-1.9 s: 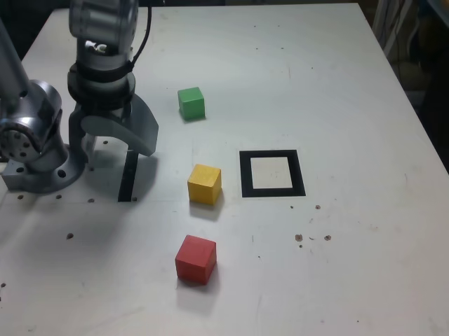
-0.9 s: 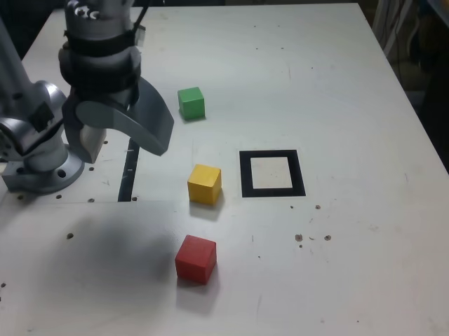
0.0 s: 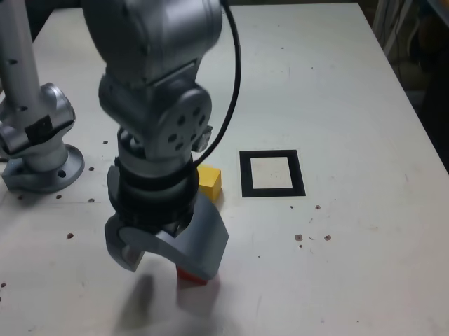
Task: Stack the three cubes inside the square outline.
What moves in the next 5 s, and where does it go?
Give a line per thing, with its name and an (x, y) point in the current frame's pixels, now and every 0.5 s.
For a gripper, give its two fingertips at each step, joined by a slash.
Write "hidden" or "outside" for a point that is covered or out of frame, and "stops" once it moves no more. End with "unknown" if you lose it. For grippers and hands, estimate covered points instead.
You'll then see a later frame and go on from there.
red cube: (196, 260) (196, 260) (196, 260) (188, 258) (193, 188) (215, 173) (241, 170) (267, 168) stops
gripper: (213, 277)/(144, 253) (208, 273)/(155, 255) (214, 280)/(170, 266) (188, 274)/(172, 269) (185, 209)/(168, 204) (236, 164)/(220, 161) (271, 185)/(256, 182) (271, 180)/(256, 177) (308, 181)/(255, 174) (307, 144)/(241, 138) (237, 164)/(175, 144)

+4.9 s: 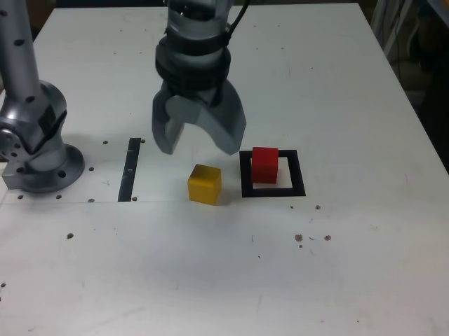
yellow cube: (205, 184) (205, 184) (205, 184) (203, 184) (202, 169) (231, 130) (259, 127) (268, 136) (267, 143) (268, 145) (269, 147)
gripper: (240, 160)/(177, 143) (234, 192)/(177, 167) (223, 203)/(181, 185) (212, 203)/(189, 194) (204, 193)/(191, 188) (228, 137)/(215, 133) (267, 144)/(254, 142) (269, 151)/(256, 149) (269, 156)/(256, 155) (283, 162)/(256, 158) (311, 161)/(250, 153)

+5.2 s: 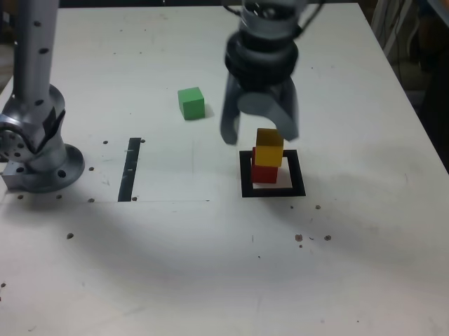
green cube: (192, 104) (192, 104) (192, 104) (191, 104) (191, 104) (190, 104) (211, 107) (238, 111) (265, 115) (267, 121) (269, 126)
gripper: (300, 142)/(236, 133) (213, 81)/(155, 81) (215, 100)/(166, 101) (212, 111)/(172, 112) (204, 112)/(179, 112) (192, 110)/(180, 110) (206, 75)/(194, 75) (249, 92)/(235, 90) (273, 122)/(259, 119) (271, 128)/(256, 126) (290, 139)/(255, 132)

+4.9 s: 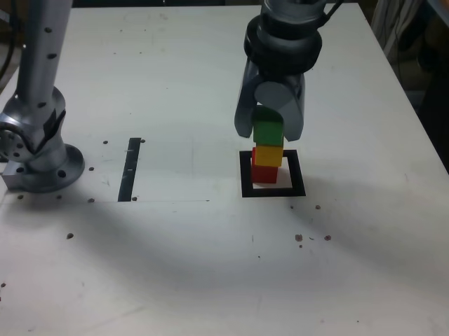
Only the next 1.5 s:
gripper: (286, 137)/(256, 131) (309, 145)/(255, 133) (310, 116)/(242, 107) (233, 96)/(163, 89)

